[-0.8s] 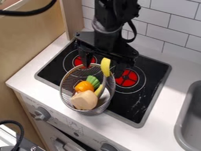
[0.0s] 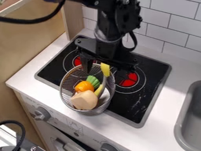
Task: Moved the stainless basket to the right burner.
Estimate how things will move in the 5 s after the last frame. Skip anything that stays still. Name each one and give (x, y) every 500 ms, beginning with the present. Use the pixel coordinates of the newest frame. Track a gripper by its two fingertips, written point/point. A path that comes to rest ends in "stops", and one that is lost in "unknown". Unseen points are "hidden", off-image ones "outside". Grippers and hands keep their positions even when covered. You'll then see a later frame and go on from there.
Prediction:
metal mesh basket: (88, 89) (88, 89) (88, 89) (88, 89) (87, 90) (87, 90) (85, 95) (87, 84) (101, 65) (121, 52) (123, 50)
beige toy food wedge: (84, 100) (84, 100) (84, 100) (84, 100) (84, 101) (84, 101) (84, 106) (89, 93) (103, 70) (123, 56) (126, 54)
orange toy fruit: (84, 88) (84, 88) (84, 88) (84, 88) (84, 88) (84, 88) (82, 94) (84, 84) (96, 64) (115, 53) (117, 51)
green toy vegetable: (93, 82) (93, 82) (93, 82) (93, 82) (93, 82) (93, 82) (91, 89) (92, 79) (104, 59) (123, 47) (125, 45)
yellow-handled utensil: (103, 80) (103, 80) (103, 80) (103, 81) (103, 82) (103, 83) (100, 86) (101, 72) (114, 51) (134, 40) (135, 40)
black robot gripper: (87, 73)/(118, 84) (90, 79)/(121, 88) (95, 89)/(128, 99) (97, 95)/(130, 107) (99, 99)/(130, 110) (101, 102)/(131, 113) (103, 104)/(119, 110) (107, 91)/(117, 95) (121, 71)/(131, 75) (139, 59)/(148, 63) (141, 57)/(149, 61)

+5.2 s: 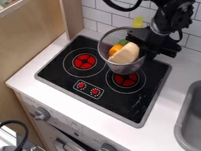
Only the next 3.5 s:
metal mesh basket: (123, 50) (125, 62) stops
beige toy food wedge: (125, 54) (126, 64) (124, 64) stops
orange toy fruit: (117, 51) (118, 61) stops
green toy vegetable: (124, 45) (125, 57) (127, 58) (128, 58) stops
yellow-handled utensil: (134, 40) (138, 55) (138, 56) stops
black robot gripper: (140, 57)/(148, 61) (138, 58)/(153, 64) (131, 55)/(158, 66) (121, 53)/(149, 64) (107, 50)/(134, 63) (92, 49)/(117, 62) (82, 46)/(104, 58) (72, 45)/(93, 57)

